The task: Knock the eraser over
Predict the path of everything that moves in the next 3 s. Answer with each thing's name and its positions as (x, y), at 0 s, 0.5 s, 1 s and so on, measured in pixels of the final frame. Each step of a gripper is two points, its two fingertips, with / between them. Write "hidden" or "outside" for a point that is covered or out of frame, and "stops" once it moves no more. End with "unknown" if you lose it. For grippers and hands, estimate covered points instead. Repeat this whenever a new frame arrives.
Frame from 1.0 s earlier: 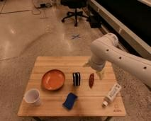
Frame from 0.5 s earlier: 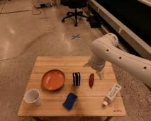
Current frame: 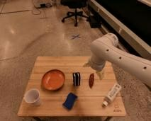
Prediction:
robot's right gripper: (98, 77)/(83, 66) (98, 77)/(83, 66) (98, 77)/(83, 66) (96, 80)/(80, 70) (92, 84)/(76, 76) (90, 86)/(74, 80) (89, 82)/(74, 77)

